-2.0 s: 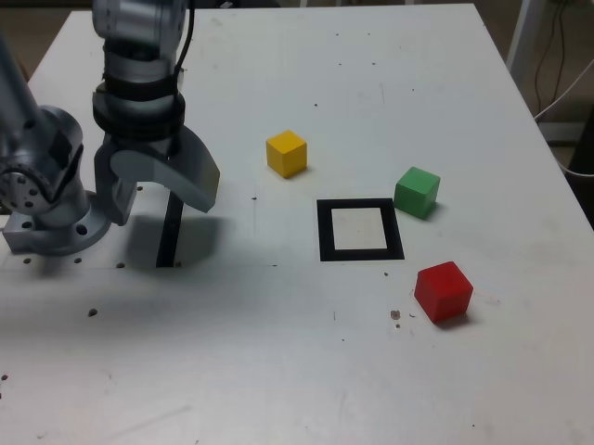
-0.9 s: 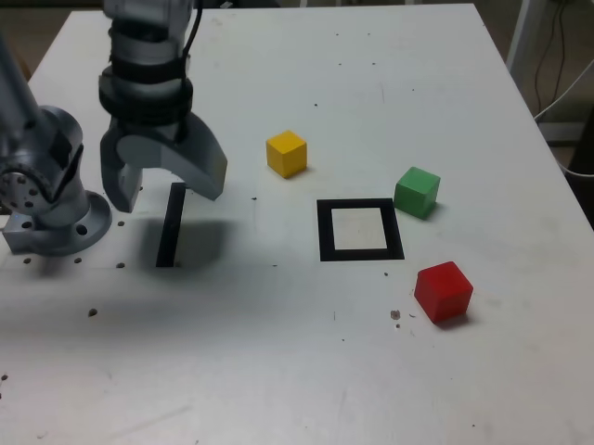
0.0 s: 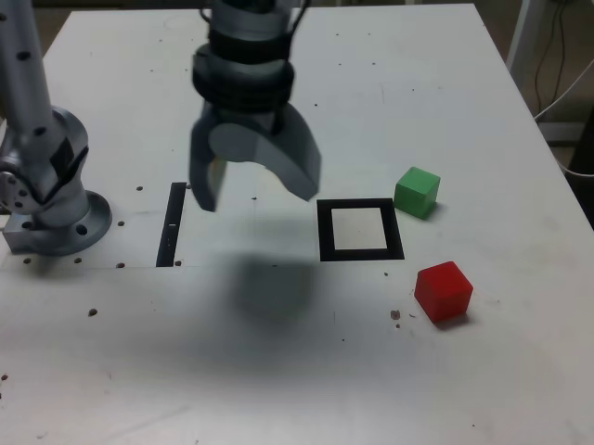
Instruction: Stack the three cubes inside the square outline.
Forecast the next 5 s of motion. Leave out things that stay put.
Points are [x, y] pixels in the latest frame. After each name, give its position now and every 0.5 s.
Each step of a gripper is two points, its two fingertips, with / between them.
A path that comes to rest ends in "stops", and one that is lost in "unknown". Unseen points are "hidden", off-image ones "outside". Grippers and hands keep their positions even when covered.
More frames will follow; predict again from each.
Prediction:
gripper: [305, 216]/[217, 196] [383, 256]/[290, 230] [445, 285]/[349, 255] [478, 304]/[385, 270] [490, 298]/[398, 264] [487, 306]/[401, 256] [484, 328]/[410, 259] [485, 325]/[416, 251] [479, 351]/[418, 278] [450, 322]/[419, 286] [448, 316]/[423, 287]

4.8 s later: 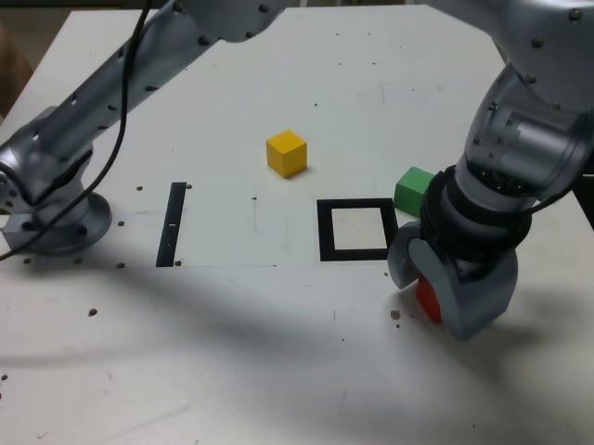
red cube: [444, 292] [439, 289] [417, 253] [386, 213] [360, 189] [359, 202] [358, 216] [362, 219] stops
gripper: [448, 316]/[423, 287] [448, 316]/[423, 287] [446, 299]/[418, 272] [402, 225]/[368, 208] [376, 206]/[342, 196] [373, 220]/[340, 213] [373, 232]/[341, 225] [411, 247]/[340, 232] [407, 229]/[333, 213] [380, 175]/[303, 162] [346, 142]/[274, 130]

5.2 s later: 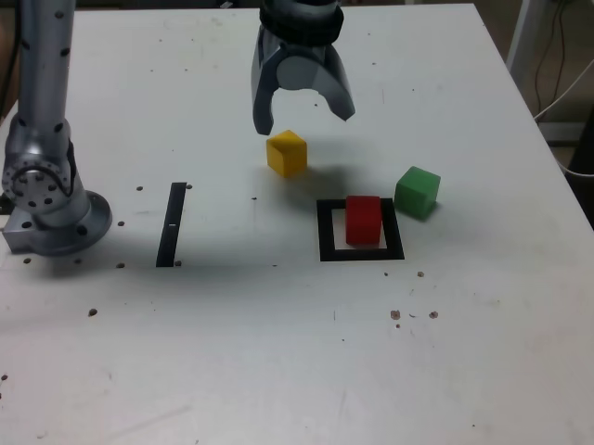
yellow cube: [287, 154] [287, 154] [287, 154] [287, 154] [287, 154] [287, 154] [287, 154] [287, 153] [288, 153] [310, 146] [346, 136]
gripper: [339, 134]/[268, 123] [339, 130]/[269, 122] [319, 140]/[257, 142] [318, 144]/[258, 148] [317, 158]/[259, 162] [315, 168]/[261, 171] [293, 174]/[268, 176] [294, 173]/[272, 175] [293, 172]/[271, 173] [323, 163]/[297, 164] [359, 159]/[329, 157]

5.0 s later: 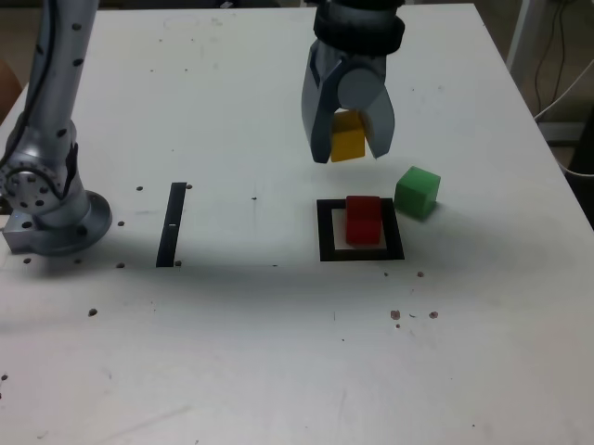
yellow cube: [346, 136] [357, 164] [362, 185] [363, 189] [365, 192] stops
gripper: [359, 159]/[329, 157] [370, 190]/[338, 185] [373, 211]/[342, 205] [397, 223]/[346, 213] [415, 227]/[335, 210] [414, 184]/[331, 170] [424, 150]/[339, 138] [458, 138]/[375, 123] [474, 147]/[394, 128] [482, 161]/[405, 133] [470, 169]/[399, 134]

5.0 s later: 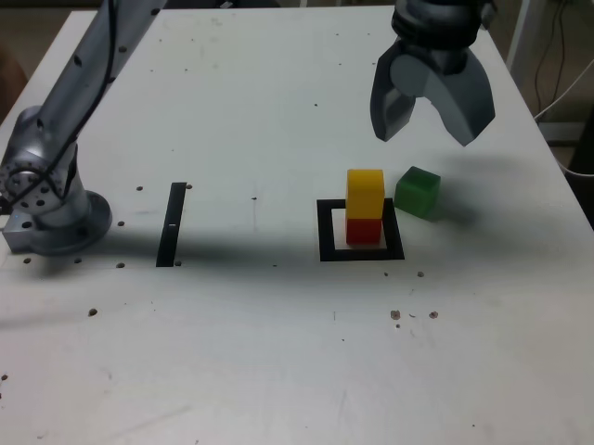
green cube: [417, 193] [417, 193] [417, 193] [417, 193] [414, 193] [407, 190] [404, 170] [406, 131] [378, 125] [366, 130] [365, 142]
gripper: [470, 169]/[399, 134] [463, 191]/[395, 154] [462, 215]/[398, 178] [432, 206]/[401, 189] [428, 206]/[401, 190] [428, 206]/[400, 190] [424, 185]/[396, 169] [431, 145]/[401, 130] [397, 132]/[364, 122] [385, 142]/[351, 135] [382, 152]/[348, 145]

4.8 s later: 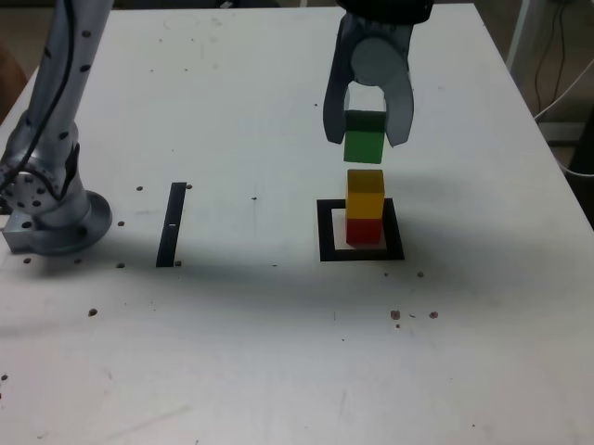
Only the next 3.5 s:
green cube: [365, 137] [365, 148] [366, 158] [366, 164] stops
gripper: [385, 148]/[350, 141] [381, 161]/[347, 153] [393, 173]/[351, 163] [427, 179]/[344, 158] [426, 149]/[339, 132] [355, 120]/[265, 105] [280, 154]/[195, 138] [235, 197]/[154, 181]

